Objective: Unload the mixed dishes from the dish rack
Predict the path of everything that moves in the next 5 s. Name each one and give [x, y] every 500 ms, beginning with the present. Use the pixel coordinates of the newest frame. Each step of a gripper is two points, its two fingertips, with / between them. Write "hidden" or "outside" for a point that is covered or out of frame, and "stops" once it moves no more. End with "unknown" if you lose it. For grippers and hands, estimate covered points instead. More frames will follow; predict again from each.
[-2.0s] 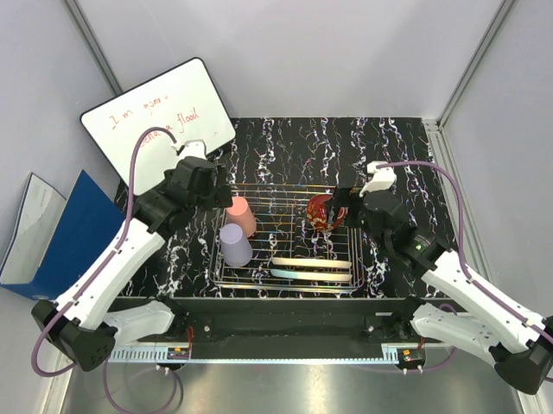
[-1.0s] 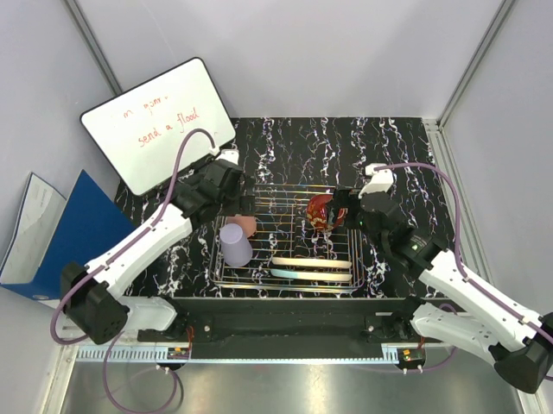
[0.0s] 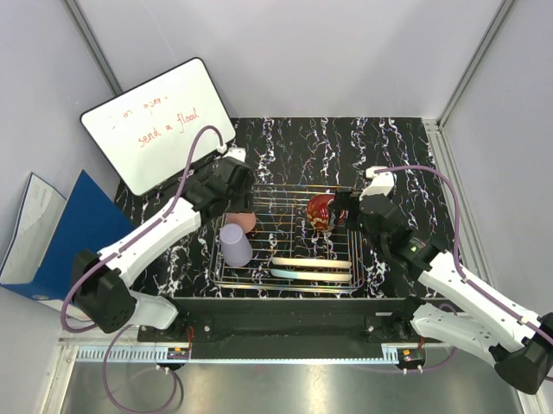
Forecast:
pink cup: [240, 214] [264, 192] [290, 170] [311, 155] [312, 159] [309, 160] [343, 143] [442, 106] [431, 151] [426, 153] [420, 155]
robot's left gripper: [228, 202]/[248, 203] [252, 133]/[269, 136] [292, 149]/[294, 152] [289, 146]/[290, 150] [289, 151]/[291, 156] [289, 151]/[291, 154] [279, 149]/[291, 145] [223, 167]/[245, 157] [221, 204]/[245, 193] [224, 213]/[249, 202] [228, 216]/[253, 204]
robot's right gripper: [330, 205]/[359, 206] [332, 187]/[361, 188] [328, 175]/[351, 170] [303, 175]/[323, 170] [338, 170]/[361, 165] [313, 170]/[331, 164] [337, 151]/[337, 151] [429, 97]/[429, 97] [423, 133]/[423, 133] [409, 135]/[409, 135] [415, 144]/[415, 144]

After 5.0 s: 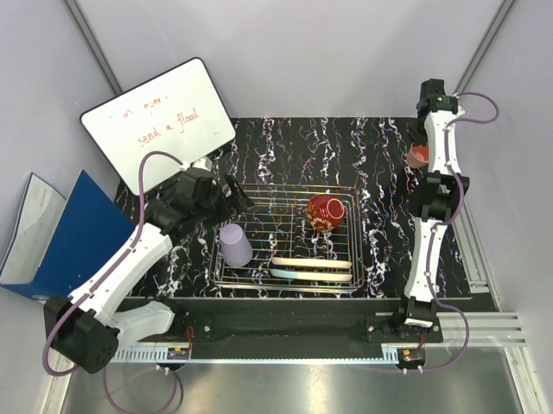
pink cup: [420, 155] [424, 165] stops
lavender cup: [235, 245] [235, 245] [235, 245] [235, 245] [235, 245] [235, 245] [242, 234] [253, 178] [288, 171] [292, 166] [293, 171]
robot's left gripper: [228, 216]/[253, 204] [233, 219]/[258, 208] [233, 219]/[257, 208] [225, 214]/[252, 205] [214, 213]/[244, 211] [220, 238]/[249, 240] [227, 236]/[247, 238] [229, 179]/[247, 182] [268, 175]/[276, 177] stops
robot's right gripper: [415, 145]/[415, 145] [417, 150]/[421, 153] [411, 148]/[424, 161] [418, 89]/[438, 113] [340, 158]/[367, 167] [325, 195]/[351, 199] [322, 201]/[348, 203] [317, 192]/[339, 192] [310, 189]/[321, 183] [304, 188]/[316, 181] [310, 180]/[323, 173]

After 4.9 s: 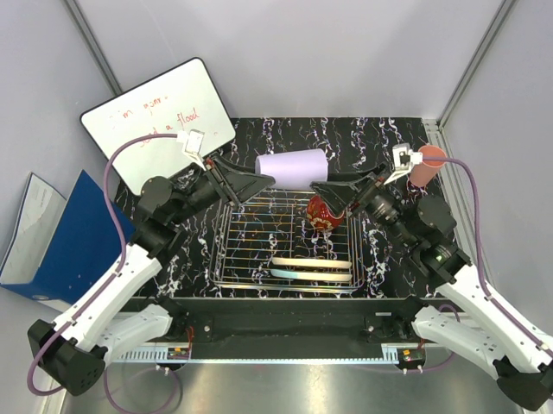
pink cup: [427, 166] [427, 166] hidden [427, 166] [427, 166] [427, 166] [428, 167] [429, 169] [428, 168] [427, 167] [440, 154]
lavender cup: [293, 170] [294, 176] [392, 99] hidden [447, 137] [435, 147] [434, 156] [434, 164] [432, 163] hidden hidden
robot's left gripper: [270, 174]/[274, 178] [273, 175]/[276, 177] [236, 185]/[254, 177] [221, 206]/[244, 195] [222, 215]/[246, 204] [222, 217]/[246, 207] [224, 218]/[249, 208] [225, 220]/[250, 210] [226, 220]/[251, 211] [227, 213]/[253, 205] [230, 199]/[258, 194]
robot's right gripper: [312, 182]/[326, 174] [303, 181]/[303, 181] [369, 116]/[369, 116] [436, 103]/[436, 103] [442, 124]/[442, 124] [434, 131]/[434, 131] [430, 133]/[430, 133] [431, 135]/[441, 145] [430, 103]/[444, 119] [382, 118]/[406, 134] [376, 173]/[401, 182]

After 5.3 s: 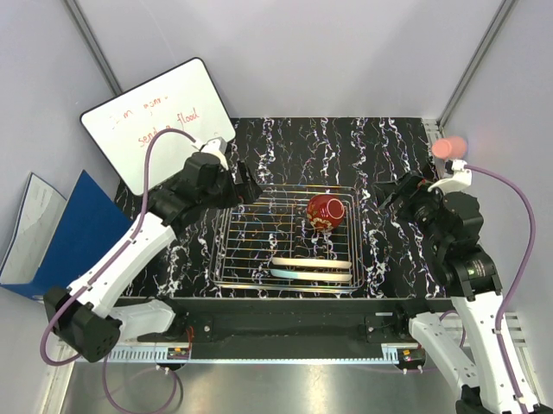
pink cup: [448, 148] [431, 148] [429, 146] [430, 149] [430, 152] [430, 153] [429, 150] [431, 150] [427, 143] [418, 130] [409, 119]
lavender cup: [452, 147] [439, 146] [437, 144] hidden hidden hidden hidden hidden hidden hidden hidden
robot's left gripper: [234, 196]/[261, 192] [233, 196]/[261, 192] [233, 201]/[260, 197] [228, 204]/[255, 201] [229, 207]/[256, 204] [231, 211]/[258, 207] [231, 212]/[259, 208] [231, 214]/[259, 210] [231, 215]/[259, 210] [232, 218]/[259, 214] [231, 219]/[258, 215]
robot's right gripper: [375, 183]/[400, 192] [372, 178]/[396, 188] [386, 156]/[412, 172] [433, 140]/[443, 167] [442, 136]/[448, 162] [433, 145]/[439, 169] [430, 144]/[435, 167] [426, 144]/[432, 164] [426, 151]/[433, 169] [403, 125]/[419, 137] [394, 128]/[412, 139]

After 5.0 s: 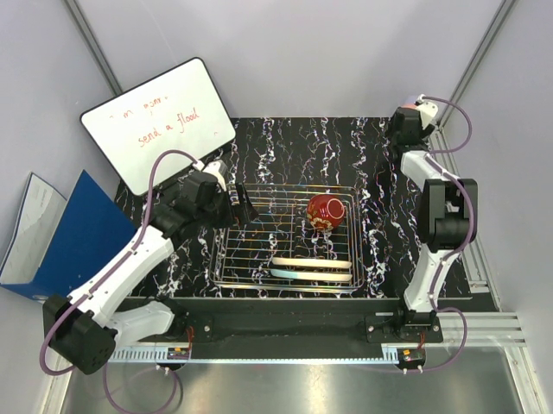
pink cup: [410, 119] [400, 122] [388, 132] [367, 153] [337, 169] [318, 183] [310, 191] [292, 171] [271, 159] [226, 156] [185, 164]
lavender cup: hidden hidden [353, 139] [332, 156] [322, 154] [313, 154] [308, 155] [308, 155] [311, 155] [317, 154] [324, 154]
robot's left gripper: [231, 219]/[258, 215] [227, 206]/[254, 203] [224, 188]/[250, 184] [229, 189]/[255, 186] [263, 179]/[276, 183] [293, 181]/[299, 189] [299, 190]/[299, 191] [304, 164]/[304, 164] [272, 170]/[272, 170] [249, 148]/[250, 148] [191, 156]/[192, 156]
robot's right gripper: [394, 129]/[413, 139] [387, 110]/[409, 119] [383, 145]/[404, 150] [360, 160]/[378, 162] [339, 181]/[348, 177] [318, 193]/[324, 188] [309, 199]/[314, 193] [324, 175]/[346, 167] [343, 180]/[371, 172] [342, 177]/[371, 176] [343, 182]/[369, 186]

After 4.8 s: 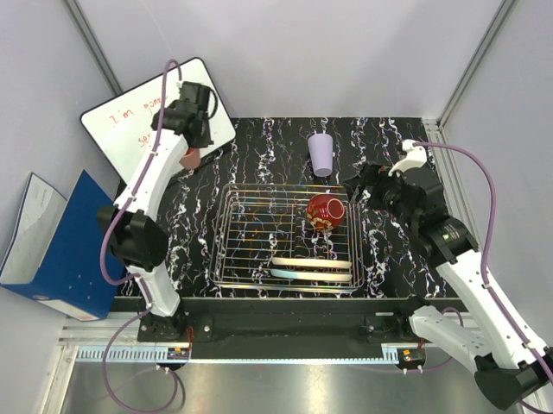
pink cup: [188, 153] [181, 184] [178, 192] stops
lavender cup: [321, 154] [328, 154] [333, 155] [338, 155] [344, 156] [350, 157] [354, 159] [356, 156] [352, 143] [345, 141] [329, 184]
robot's left gripper: [199, 145]/[200, 145] [193, 183]/[194, 183] [191, 185]/[191, 184] [180, 184]/[197, 180] [168, 152]/[199, 142] [196, 174]/[229, 169] [199, 176]/[232, 171] [203, 179]/[235, 175] [203, 179]/[235, 175] [205, 158]/[238, 154] [267, 160]/[277, 177]
robot's right gripper: [345, 182]/[372, 184] [339, 183]/[365, 187] [337, 182]/[362, 186] [336, 182]/[361, 187] [334, 167]/[361, 174] [350, 133]/[374, 143] [348, 147]/[372, 154] [349, 165]/[366, 170] [354, 156]/[373, 164] [326, 143]/[342, 140] [314, 233]/[316, 217]

